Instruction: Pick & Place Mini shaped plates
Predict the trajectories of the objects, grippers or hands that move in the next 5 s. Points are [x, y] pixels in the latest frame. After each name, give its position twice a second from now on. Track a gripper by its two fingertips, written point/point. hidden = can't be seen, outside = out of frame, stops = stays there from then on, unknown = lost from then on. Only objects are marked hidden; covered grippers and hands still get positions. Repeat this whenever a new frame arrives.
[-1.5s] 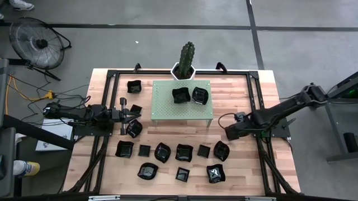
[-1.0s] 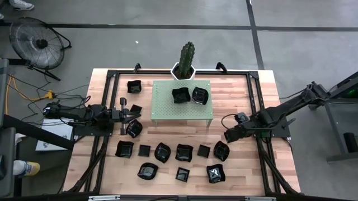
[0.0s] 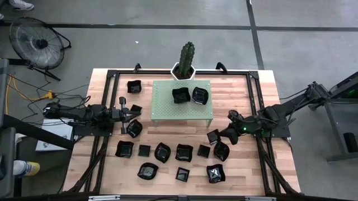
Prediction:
small black square plate: [214, 137] [204, 128] [193, 120] [177, 105] [165, 97] [162, 93] stops
robot's left gripper: [141, 115]/[141, 115] [141, 115]/[141, 115] [138, 108]/[138, 108] [135, 99]/[137, 106] [133, 95]/[136, 102] [142, 95]/[145, 102] [152, 90]/[156, 98] [155, 92]/[160, 98] [157, 94]/[158, 95] stops
robot's right gripper: [217, 135]/[217, 135] [206, 131]/[206, 131] [198, 120]/[198, 120] [182, 103]/[182, 103] [169, 97]/[169, 97] [168, 94]/[168, 94] [168, 93]/[168, 93] [167, 94]/[167, 94] [166, 95]/[166, 95] [166, 95]/[166, 95] [164, 97]/[166, 96]

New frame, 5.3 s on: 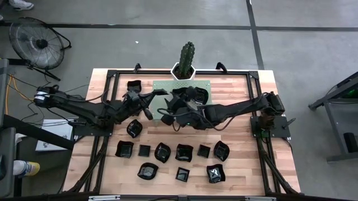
small black square plate: [160, 92] [157, 93] [156, 94] [161, 98] [161, 97] [162, 99] [164, 99] stops
robot's left gripper: [156, 93]/[156, 93] [154, 92]/[154, 92] [152, 94]/[152, 94] [156, 98]/[156, 98] [155, 98]/[155, 98] [158, 99]/[158, 99] [158, 99]/[160, 99] [153, 92]/[155, 93] [147, 82]/[149, 85] [138, 90]/[139, 94] [147, 109]/[147, 113]
robot's right gripper: [165, 98]/[170, 92] [177, 91]/[185, 84] [187, 95]/[194, 88] [191, 106]/[197, 98] [192, 110]/[198, 102] [193, 109]/[199, 101] [193, 109]/[199, 101] [194, 112]/[200, 104] [209, 117]/[215, 110] [217, 124]/[224, 118] [218, 142]/[226, 139]

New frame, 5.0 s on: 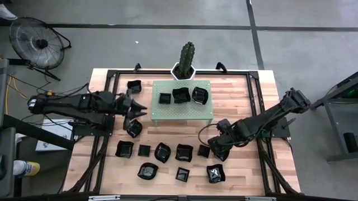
black leaf-shaped dish: [222, 151] [222, 151] [222, 151] [222, 151] [222, 151] [222, 152] [222, 153] [220, 149] [214, 142] [206, 123] [202, 104]
robot's right gripper: [218, 142]/[226, 139] [222, 153]/[230, 152] [227, 153]/[234, 152] [227, 151]/[234, 150] [224, 154]/[231, 153] [226, 154]/[229, 153] [227, 155]/[228, 154] [226, 149]/[226, 149] [218, 141]/[218, 141] [208, 125]/[208, 125] [207, 104]/[207, 104]

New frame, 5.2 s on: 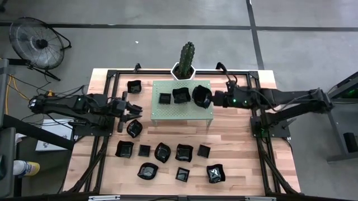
black leaf-shaped dish: [202, 97] [198, 90] [200, 88] [201, 92] [201, 93] [200, 92] [200, 93] [199, 94] stops
robot's right gripper: [207, 98]/[207, 98] [203, 90]/[203, 90] [207, 89]/[207, 89] [207, 92]/[207, 92] [205, 95]/[205, 95] [205, 94]/[205, 94] [206, 93]/[206, 93] [206, 93]/[207, 94] [205, 93]/[208, 94] [210, 93]/[216, 93] [219, 108]/[225, 107]

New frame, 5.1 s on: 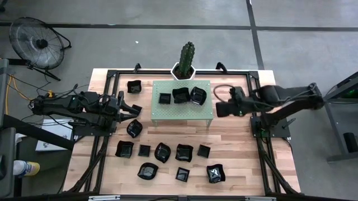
black wavy square dish: [216, 174] [216, 174] [216, 174] [216, 174] [216, 174] [216, 174] [216, 174] [215, 174] [211, 168] [201, 145] [191, 118]
robot's right gripper: [219, 111]/[225, 110] [219, 135]/[224, 134] [221, 154]/[227, 153] [222, 171]/[228, 169] [223, 175]/[230, 173] [220, 174]/[226, 172] [221, 174]/[224, 173] [221, 175]/[222, 175] [218, 172]/[218, 172] [205, 147]/[205, 147] [194, 121]/[194, 121]

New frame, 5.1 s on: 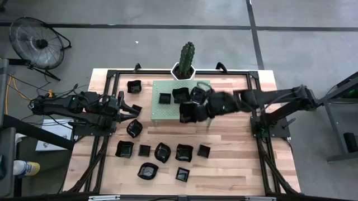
black wavy square dish: [189, 113] [182, 92] [179, 85] [179, 88] [180, 90] [180, 93] [180, 95] stops
robot's right gripper: [193, 114]/[193, 114] [187, 92]/[187, 92] [184, 87]/[184, 87] [184, 90]/[184, 90] [186, 93]/[186, 93] [187, 94]/[187, 94] [187, 94]/[187, 94] [186, 93]/[187, 93] [188, 93]/[190, 93] [195, 112]/[197, 111] [200, 137]/[201, 137]

